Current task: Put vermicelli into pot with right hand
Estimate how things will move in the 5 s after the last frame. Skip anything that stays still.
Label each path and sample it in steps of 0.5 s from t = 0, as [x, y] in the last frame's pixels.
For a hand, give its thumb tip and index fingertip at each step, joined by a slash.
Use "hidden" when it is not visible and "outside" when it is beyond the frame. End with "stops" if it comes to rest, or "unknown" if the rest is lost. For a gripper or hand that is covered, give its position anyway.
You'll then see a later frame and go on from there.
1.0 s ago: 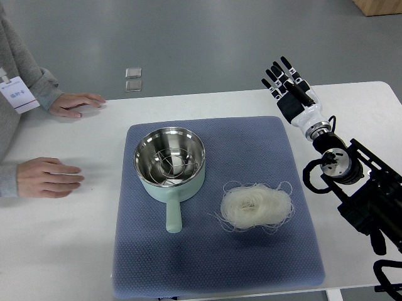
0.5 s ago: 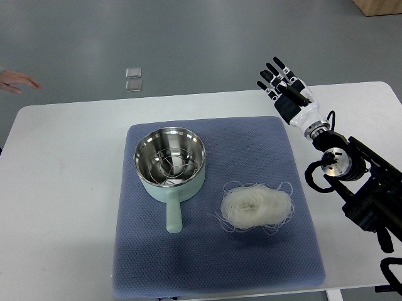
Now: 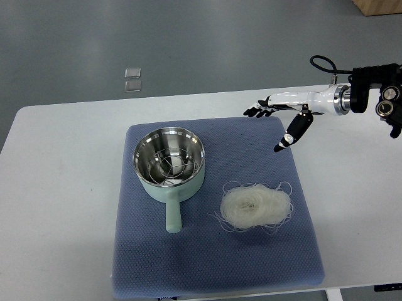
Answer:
white vermicelli bundle: [256, 206] [256, 206] [256, 206] [254, 207] [256, 182] [241, 134] [186, 110] [175, 139] [169, 158] stops
black and white robot hand: [275, 150]/[244, 114] [288, 190]/[254, 158] [281, 208]/[249, 174] [271, 218]/[244, 185] [266, 189]/[248, 162] [251, 138]/[234, 111] [196, 113]/[178, 85] [182, 136]/[158, 102] [183, 112]/[165, 71] [232, 55]/[228, 13] [288, 57]/[284, 27]

